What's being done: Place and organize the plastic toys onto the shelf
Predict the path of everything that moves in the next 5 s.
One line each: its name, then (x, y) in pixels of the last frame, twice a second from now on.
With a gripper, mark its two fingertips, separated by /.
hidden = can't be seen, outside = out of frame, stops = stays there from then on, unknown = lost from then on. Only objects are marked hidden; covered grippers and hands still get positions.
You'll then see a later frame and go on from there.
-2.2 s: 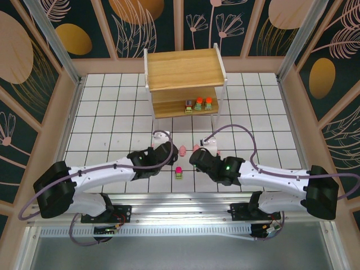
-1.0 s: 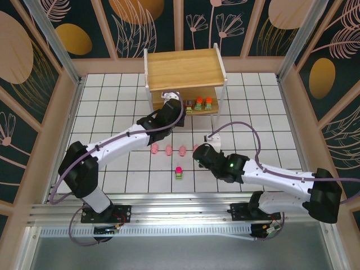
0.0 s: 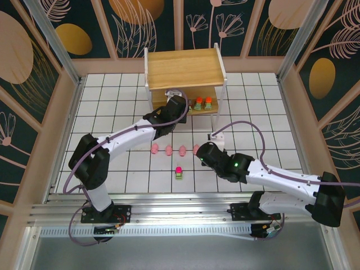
robot's left gripper: (175, 108)/(180, 108) (172, 108)/(180, 108) (170, 108)/(179, 108) (170, 116)/(180, 117) (157, 136)/(167, 137) (146, 149)/(156, 150) (142, 154)/(152, 156) stops
robot's right gripper: (206, 150)/(209, 150) (206, 150)/(209, 150) (205, 151)/(209, 151) (203, 153)/(208, 152) (195, 158)/(201, 157) (179, 164)/(188, 162) (174, 169)/(183, 168) (174, 173)/(184, 171) (175, 175)/(183, 174) stops

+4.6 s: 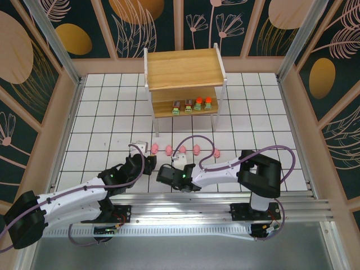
robot's left gripper: (142, 154)/(153, 156) (142, 154)/(153, 156) (142, 154)/(153, 156) (142, 154)/(153, 156) (146, 154)/(156, 156) (149, 154)/(160, 157) stops
robot's right gripper: (176, 175)/(182, 174) (177, 174)/(182, 174) (180, 167)/(184, 167) (177, 136)/(182, 136) (168, 116)/(173, 115) (163, 110)/(167, 109) (162, 107)/(166, 106) stops

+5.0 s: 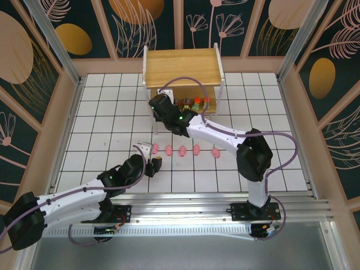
robot's left gripper: (149, 154)/(159, 158) (148, 154)/(159, 158) (148, 147)/(159, 150) stops
robot's right gripper: (159, 107)/(167, 106) (162, 119)/(170, 117) (179, 138)/(186, 137) (202, 148)/(212, 148) (210, 148)/(221, 149) (211, 152)/(223, 152) (211, 154)/(223, 153) (211, 153)/(222, 152) (211, 154)/(219, 153) (212, 154)/(218, 154) (210, 151)/(215, 150)

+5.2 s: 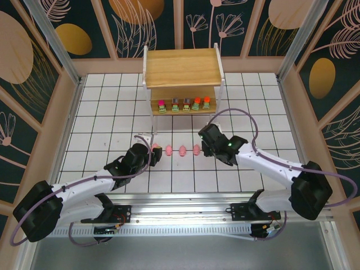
robot's left gripper: (148, 145)/(159, 147) (153, 147)/(164, 151) (156, 147)/(166, 153) (154, 148)/(165, 153) (153, 148)/(164, 153) (153, 147)/(164, 153) (153, 147)/(164, 153) (153, 147)/(164, 153) (153, 147)/(164, 153) (148, 148)/(161, 152) (144, 146)/(159, 149)
robot's right gripper: (208, 146)/(212, 145) (200, 123)/(205, 123) (201, 93)/(207, 93) (205, 72)/(211, 72) (206, 72)/(212, 73) (204, 76)/(210, 77) (205, 76)/(213, 77) (204, 74)/(214, 75) (205, 68)/(216, 70) (205, 74)/(217, 75) (204, 96)/(216, 95)

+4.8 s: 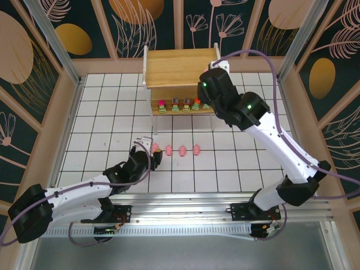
pink toy pig: (155, 148) hidden hidden hidden hidden hidden hidden hidden hidden hidden (184, 98)
robot's left gripper: (144, 146)/(158, 150) (141, 145)/(156, 147) (146, 145)/(159, 146) (149, 147)/(160, 149) (149, 148)/(160, 149) (151, 149)/(158, 149) (151, 147)/(157, 148) (149, 141)/(155, 142) (159, 129)/(166, 130) (168, 108)/(176, 109) (180, 86)/(189, 87)
robot's right gripper: (204, 86)/(217, 86) (206, 109)/(217, 108) (206, 125)/(216, 125) (208, 133)/(217, 133) (210, 135)/(217, 135) (211, 136)/(216, 136) (212, 137)/(217, 137) stops

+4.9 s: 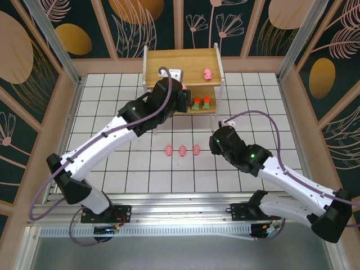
pink toy pig: (183, 89) (188, 133) (191, 164) (193, 182) (193, 182) hidden hidden hidden hidden hidden hidden
robot's left gripper: (178, 92)/(186, 93) (189, 72)/(199, 73) (179, 93)/(188, 95) (166, 125)/(175, 127) (162, 134)/(171, 136) (159, 137)/(168, 139) (154, 139)/(163, 140) stops
robot's right gripper: (213, 139)/(218, 139) (214, 140)/(219, 140) (213, 147)/(220, 148) (200, 163)/(208, 162) (192, 180)/(202, 175) (189, 182)/(200, 174) (187, 186)/(196, 177) (191, 184)/(197, 178) (198, 169)/(204, 167) (212, 158)/(218, 158) (211, 156)/(221, 155)

